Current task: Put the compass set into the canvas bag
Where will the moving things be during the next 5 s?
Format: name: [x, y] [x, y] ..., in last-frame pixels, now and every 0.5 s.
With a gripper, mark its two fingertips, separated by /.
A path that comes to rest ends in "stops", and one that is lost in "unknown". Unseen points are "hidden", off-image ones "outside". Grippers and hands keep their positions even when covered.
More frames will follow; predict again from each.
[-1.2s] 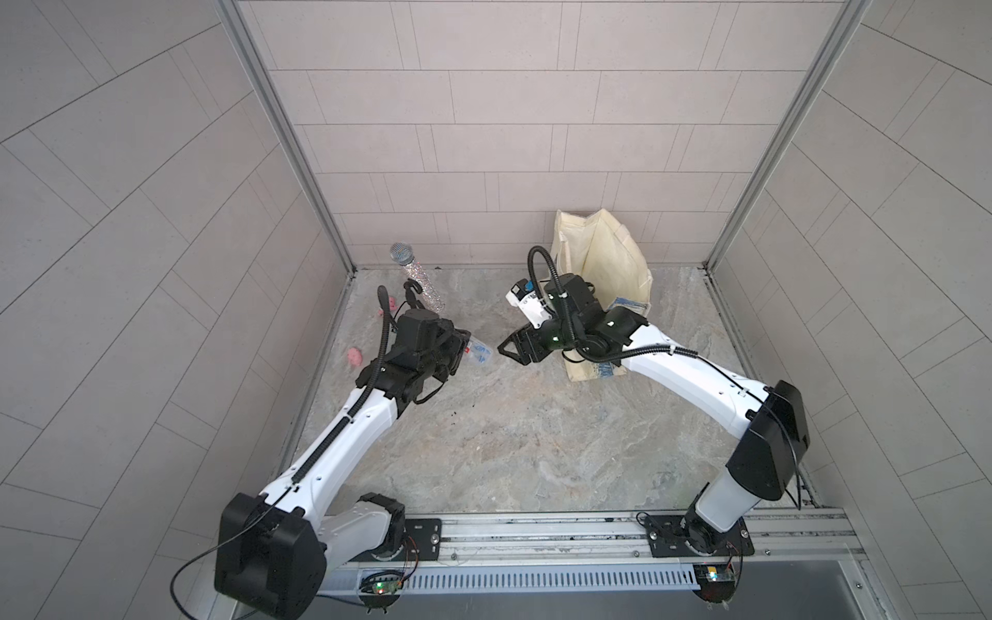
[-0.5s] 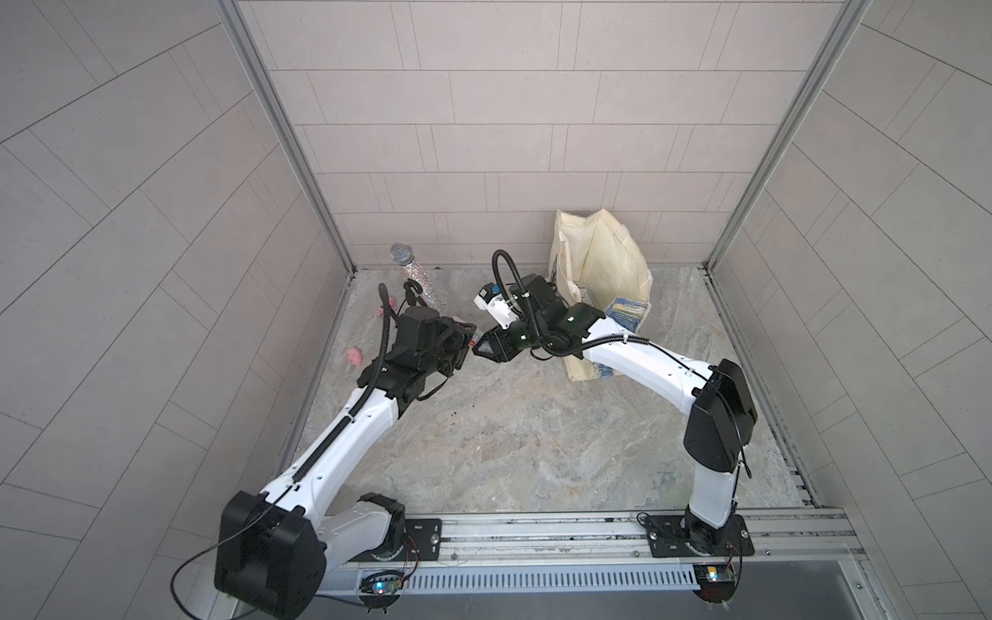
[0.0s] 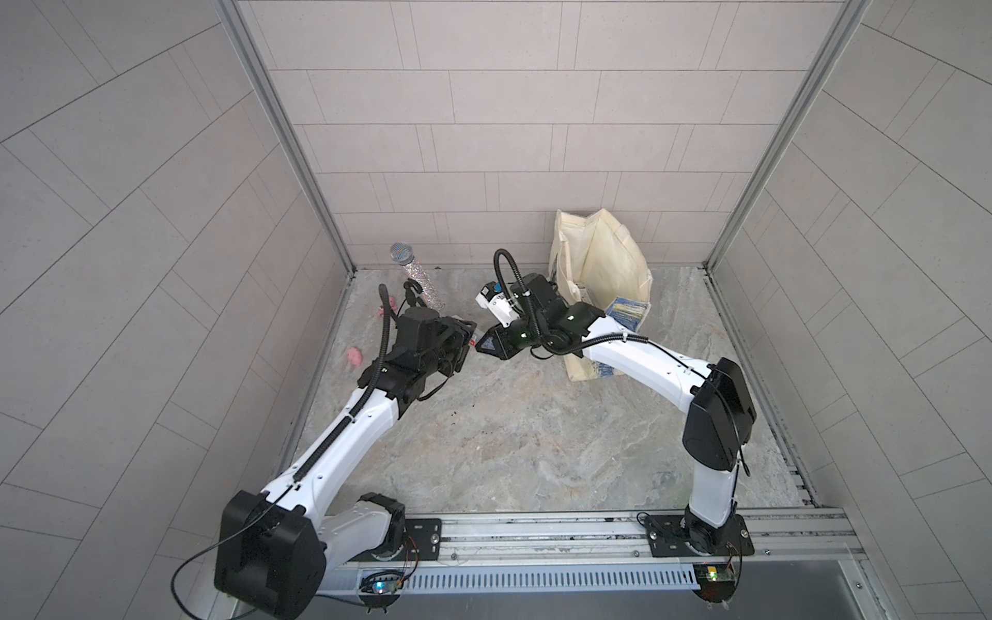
compass set in clear plastic case: [479, 343] [517, 297] [565, 263] [578, 292] [577, 293] [580, 293] hidden hidden hidden hidden hidden
left gripper: [476, 324]/[471, 338] [469, 322]/[471, 332] [478, 332]/[480, 341] [485, 339]/[489, 349] [488, 339]/[490, 349] [492, 338]/[494, 347] [495, 335]/[498, 343] [495, 338]/[498, 346] [489, 345]/[492, 354] [472, 354]/[477, 363] [393, 355]/[447, 344]
right gripper: [476, 346]/[481, 352] [519, 308]/[524, 314] [567, 271]/[571, 281] [578, 276]/[581, 289] [576, 284]/[582, 297] [584, 278]/[590, 295] [626, 258]/[627, 282] [702, 291]/[704, 313] [657, 346]/[691, 351] stops

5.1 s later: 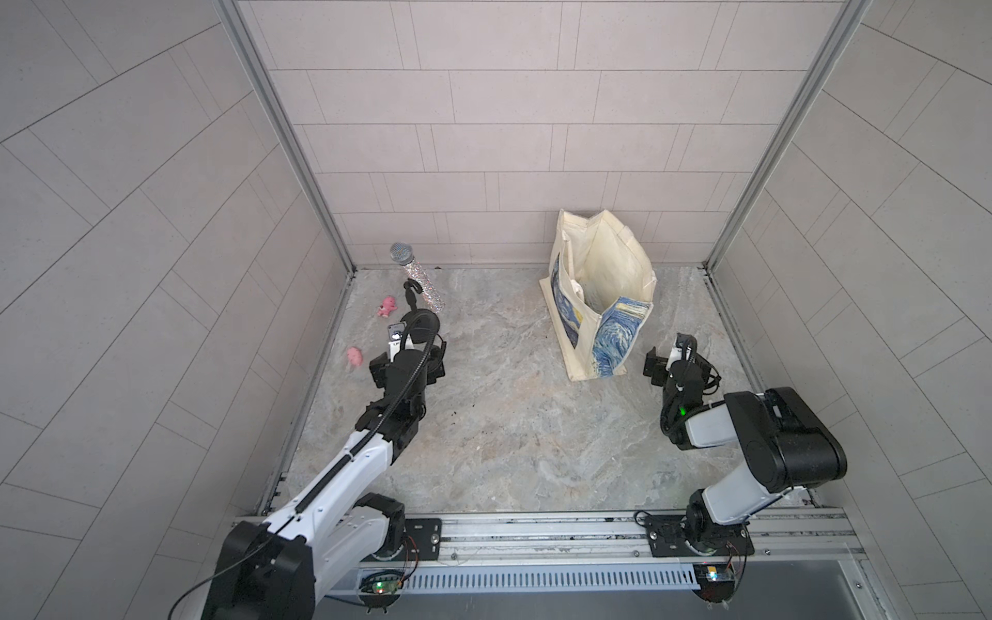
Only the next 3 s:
left gripper: [381, 355]/[443, 341] [366, 364]/[422, 355] [377, 346]/[433, 343] stops

